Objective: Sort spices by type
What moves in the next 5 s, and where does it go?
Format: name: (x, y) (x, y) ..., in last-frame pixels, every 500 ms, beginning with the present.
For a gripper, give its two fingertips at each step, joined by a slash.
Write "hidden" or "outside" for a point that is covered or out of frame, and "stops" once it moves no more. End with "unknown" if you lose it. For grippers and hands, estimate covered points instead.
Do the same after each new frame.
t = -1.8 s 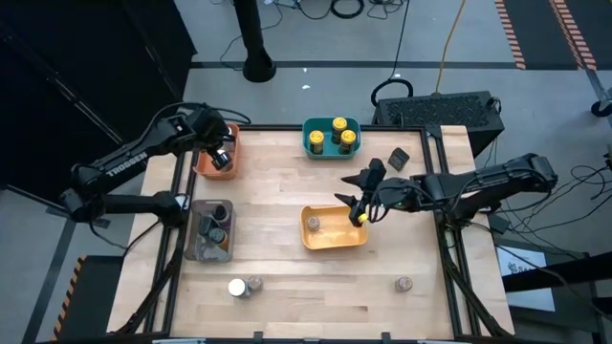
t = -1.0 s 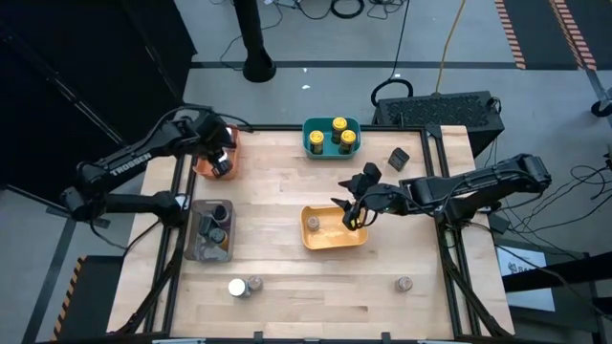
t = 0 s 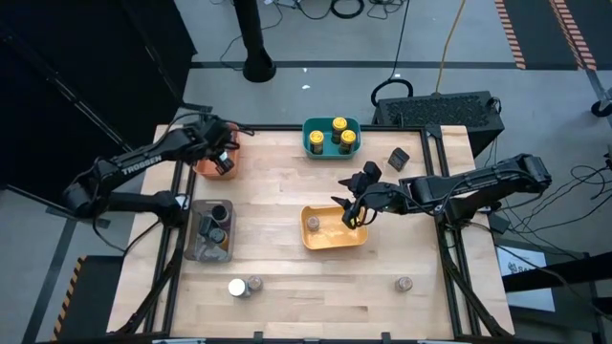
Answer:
robot's left gripper: (218, 148)/(218, 148) (213, 155)/(213, 155) (208, 151)/(208, 151) (211, 162)/(211, 162) (207, 160)/(207, 160) (230, 148)/(230, 148) (241, 142)/(241, 142) (241, 141)/(241, 142) (245, 144)/(245, 145) stops
robot's right gripper: (331, 196)/(338, 183) (331, 196)/(338, 183) (331, 196)/(338, 183) (331, 196)/(338, 183) (331, 193)/(339, 181) (330, 197)/(338, 190) (334, 221)/(339, 215) (344, 242)/(348, 238) (387, 270)/(392, 267) (414, 274)/(414, 274) (403, 279)/(411, 278)

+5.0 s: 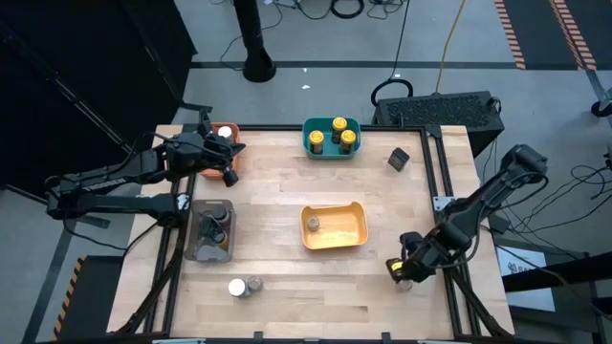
small clear-capped spice jar: (404, 284) (385, 278) (367, 272) (356, 269) hidden hidden hidden hidden hidden (350, 220) hidden
robot's left gripper: (245, 145)/(245, 146) (245, 145)/(245, 146) (245, 145)/(245, 146) (245, 145)/(245, 146) (245, 145)/(245, 146) (245, 145)/(245, 146) (245, 145)/(245, 146) (245, 145)/(245, 146) (245, 145)/(245, 146) (245, 145)/(246, 146) (269, 189)/(269, 190)
robot's right gripper: (403, 279)/(411, 278) (395, 287)/(413, 283) (394, 289)/(403, 288) (367, 237)/(376, 234) (350, 214)/(357, 208) (355, 217)/(360, 210) (348, 223)/(353, 216) (346, 221)/(352, 212) (345, 222)/(352, 211) (345, 213)/(352, 202) (345, 225)/(347, 219)

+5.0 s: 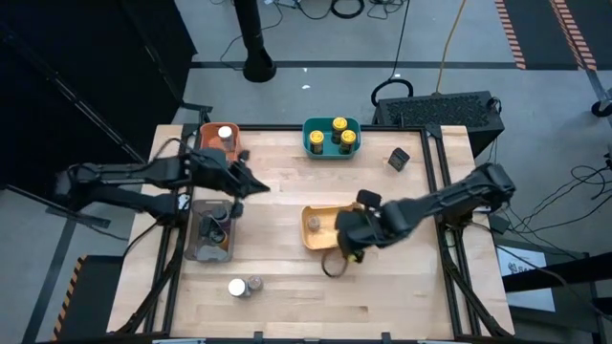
robot's left gripper: (269, 189)/(269, 190) (284, 218)/(284, 218) (297, 225)/(297, 225) (300, 218)/(300, 218) (301, 210)/(301, 210) (292, 205)/(292, 205) (266, 191)/(266, 192) (254, 168)/(254, 168) (252, 170)/(253, 171) stops
robot's right gripper: (345, 225)/(347, 219) (353, 205)/(353, 205) (350, 200)/(350, 200) (349, 200)/(349, 200) (349, 200)/(349, 200) (361, 182)/(361, 182) (354, 171)/(354, 171) (391, 144)/(391, 144) (400, 147)/(401, 147) (394, 148)/(406, 141) (396, 162)/(408, 152)

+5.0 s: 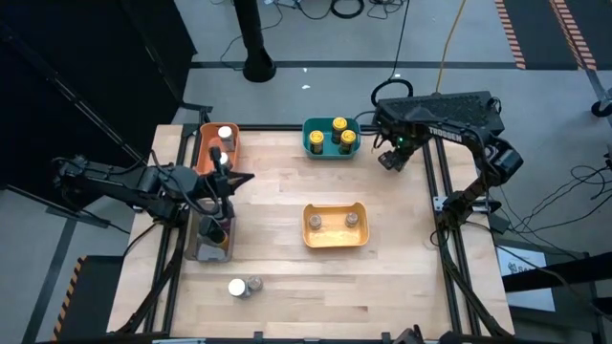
dark square spice jar: (399, 159) (399, 159) hidden hidden (297, 209) (287, 209) (283, 212) (279, 214) (281, 212) (289, 211) (293, 211)
robot's left gripper: (254, 175)/(254, 175) (255, 175)/(255, 176) (263, 188)/(263, 189) (278, 195)/(278, 198) (288, 199)/(287, 216) (294, 202)/(294, 213) (294, 203)/(294, 211) (279, 211)/(278, 220) (280, 206)/(280, 215) (293, 203)/(293, 213) (296, 207)/(296, 217)
robot's right gripper: (396, 162)/(408, 152) (395, 163)/(399, 160) (393, 163)/(398, 159) (338, 203)/(341, 197) (304, 213)/(305, 206) (298, 212)/(298, 206) (304, 213)/(307, 191) (304, 220)/(309, 198) (298, 221)/(301, 198) (297, 221)/(299, 199) (298, 216)/(299, 205)

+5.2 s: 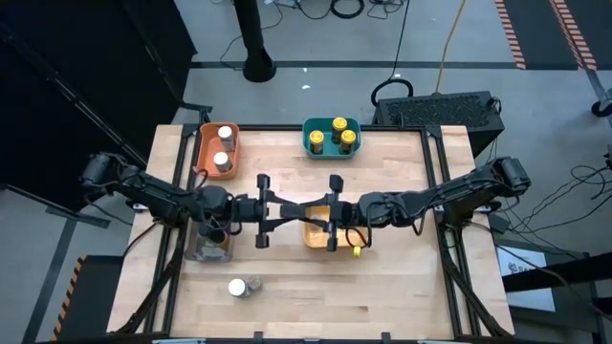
dark square spice jar: (294, 211) (302, 212) (302, 211) (301, 210) (290, 213) (271, 214) (248, 243) (231, 257) (207, 242) stops
robot's left gripper: (297, 205)/(297, 218) (296, 196)/(297, 219) (296, 198)/(297, 217) (300, 199)/(300, 217) (302, 209)/(302, 220) (266, 208)/(271, 216) (240, 236)/(245, 245) (244, 260)/(244, 269) (204, 249)/(206, 258) (205, 243)/(205, 253) (205, 240)/(206, 249)
robot's right gripper: (299, 215)/(299, 206) (311, 220)/(311, 212) (310, 217)/(310, 209) (310, 217)/(310, 208) (311, 223)/(311, 213) (319, 223)/(322, 202) (319, 223)/(322, 202) (317, 224)/(319, 203) stops

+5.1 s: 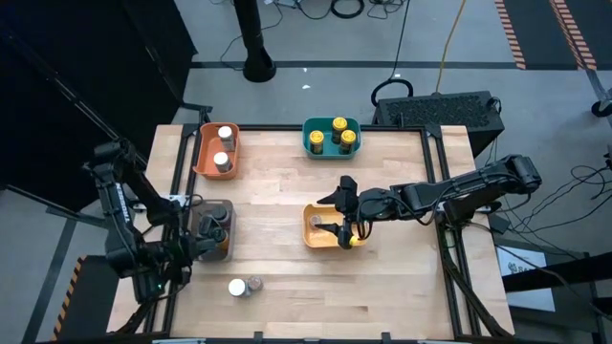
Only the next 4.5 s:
white-capped spice jar: (240, 288) (240, 288) (240, 288) (240, 288) (240, 288) (240, 288) (240, 288) (240, 288) (240, 288) (243, 259)
robot's left gripper: (206, 240)/(206, 250) (205, 240)/(206, 253) (205, 240)/(207, 253) (203, 250)/(204, 253) (228, 268)/(228, 268) (231, 268)/(231, 283) (239, 273)/(238, 297) (239, 276)/(239, 298) (239, 279)/(239, 295) (241, 262)/(242, 278)

